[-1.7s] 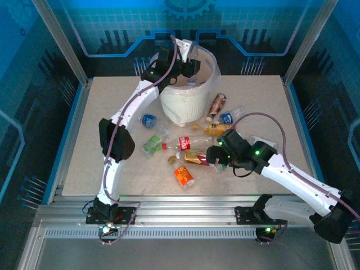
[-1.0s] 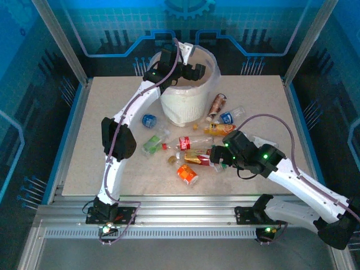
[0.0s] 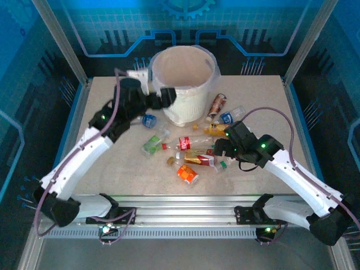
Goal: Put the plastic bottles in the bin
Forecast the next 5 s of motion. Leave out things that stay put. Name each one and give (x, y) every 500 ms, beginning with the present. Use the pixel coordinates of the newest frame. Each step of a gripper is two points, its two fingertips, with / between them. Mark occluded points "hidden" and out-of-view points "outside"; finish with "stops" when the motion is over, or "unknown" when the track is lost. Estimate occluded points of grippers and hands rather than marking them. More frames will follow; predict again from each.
orange-label clear bottle: (184, 172) (184, 172) (184, 172) (184, 172) (181, 172) (178, 172) (173, 163) (168, 151) (145, 121) (146, 65) (177, 40)
robot's left gripper: (152, 91)/(173, 90) (159, 152)/(178, 146) (166, 171)/(185, 164) (170, 175)/(189, 167) (171, 178)/(188, 170) (171, 178)/(181, 172) (170, 170)/(180, 165) (163, 155)/(175, 151) (141, 128)/(153, 124) (142, 74)/(155, 71) (172, 46)/(184, 45)
robot's right gripper: (220, 148)/(242, 153) (227, 146)/(250, 150) (229, 146)/(252, 148) (231, 148)/(254, 149) (231, 148)/(254, 150) (232, 148)/(254, 150) (231, 146)/(253, 149) (230, 146)/(253, 148) (230, 136)/(252, 141) (228, 130)/(249, 136) (230, 128)/(251, 135)

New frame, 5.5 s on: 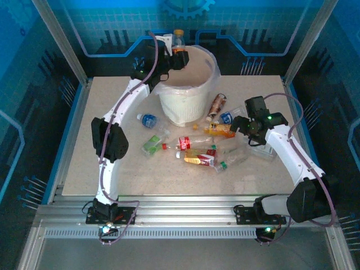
orange-label clear bottle: (179, 49) (181, 59) (182, 62) (183, 85) stops
robot's left gripper: (175, 55)/(185, 55) (178, 66)/(188, 66) (178, 68)/(187, 68) (177, 68)/(191, 67) (176, 66)/(192, 65) (171, 48)/(187, 47) (156, 69)/(173, 68) (138, 91)/(156, 88) (135, 111)/(152, 108) stops
robot's right gripper: (236, 128)/(256, 137) (248, 134)/(267, 146) (249, 140)/(267, 153) (248, 146)/(266, 158) (248, 151)/(266, 163) (247, 155)/(265, 168) (242, 160)/(259, 173) (236, 162)/(253, 174) (233, 161)/(249, 172) (231, 153)/(247, 165) (231, 152)/(246, 163)

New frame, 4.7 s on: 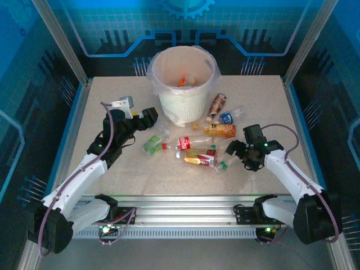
clear bottle with dark green band: (232, 160) (233, 161) (235, 161) (236, 162) (237, 153) (222, 102) (208, 67) (196, 57) (192, 60) (191, 68) (190, 75)
robot's right gripper: (230, 152)/(247, 163) (233, 153)/(247, 164) (232, 154)/(245, 165) (234, 156)/(243, 162) (237, 146)/(247, 152) (225, 95)/(236, 98) (201, 55)/(213, 56) (190, 47)/(200, 49) (187, 56)/(197, 57) (185, 64)/(194, 64) (183, 69)/(193, 68)

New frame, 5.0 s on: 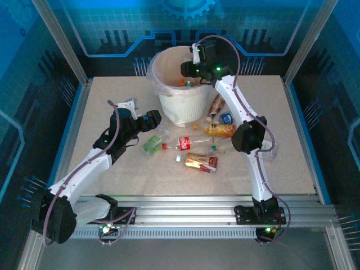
clear bottle with dark green band: (190, 75) (177, 85) stops
lime-green-label bottle: (155, 143) (155, 143) (155, 143) (155, 143) (155, 143) (155, 143) (154, 143) (152, 142) (151, 140) (147, 130) (145, 99)
robot's left gripper: (141, 117)/(158, 113) (139, 119)/(156, 114) (136, 128)/(154, 126) (143, 141)/(160, 144) (144, 139)/(159, 146) (143, 140)/(157, 147) (144, 142)/(157, 149) (145, 144)/(156, 149) (147, 144)/(155, 147) (141, 136)/(150, 138) (128, 112)/(138, 112)
robot's right gripper: (183, 69)/(193, 68) (179, 67)/(197, 64) (185, 50)/(206, 48) (209, 78)/(232, 78) (224, 98)/(248, 100) (232, 105)/(256, 109) (232, 106)/(256, 110) (233, 108)/(256, 112) (235, 109)/(258, 113) (236, 109)/(260, 114) (238, 109)/(262, 115)

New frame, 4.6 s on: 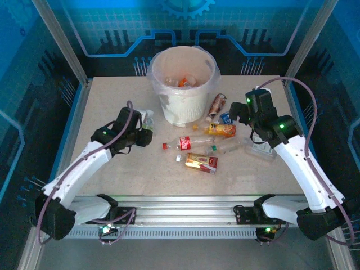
lime-green-label bottle: (146, 128) (145, 92) (145, 56) (166, 45) (174, 56) (181, 68) (184, 81) (183, 90) stops
robot's left gripper: (139, 133)/(148, 135) (127, 106)/(138, 106) (139, 65)/(150, 66) (160, 52)/(169, 52) (175, 66)/(182, 67) (179, 79)/(187, 80) (177, 79)/(189, 80) (176, 72)/(190, 73) (140, 50)/(161, 50) (117, 102)/(133, 91) (127, 121)/(140, 108)
robot's right gripper: (237, 109)/(260, 114) (238, 109)/(262, 114) (238, 111)/(262, 116) (237, 112)/(260, 117) (235, 114)/(258, 119) (234, 115)/(257, 121) (234, 116)/(257, 121) (234, 116)/(257, 122) (234, 118)/(257, 123) (235, 121)/(258, 126) (235, 123)/(257, 129)

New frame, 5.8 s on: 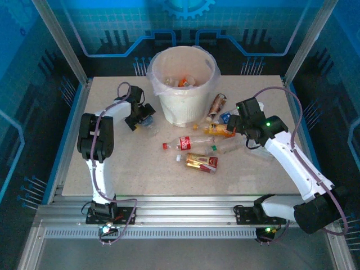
blue-label water bottle: (148, 122) (146, 122) (143, 122) (131, 104) (129, 84) (150, 68) (164, 69) (179, 70) (185, 74) (193, 79) (195, 79)
robot's left gripper: (138, 126)/(151, 115) (139, 125)/(147, 118) (136, 125)/(144, 117) (121, 104)/(130, 96) (116, 79)/(128, 72) (145, 60)/(158, 57) (169, 53)/(182, 52) (179, 57)/(191, 56) (183, 68)/(194, 68) (180, 71)/(198, 71) (175, 56)/(195, 57)
robot's right gripper: (234, 124)/(257, 129) (234, 124)/(256, 129) (234, 124)/(256, 129) (234, 124)/(256, 129) (233, 124)/(255, 129) (232, 124)/(254, 130) (233, 124)/(255, 130) (233, 125)/(255, 131) (233, 126)/(255, 132) (231, 131)/(253, 136) (221, 140)/(243, 139)

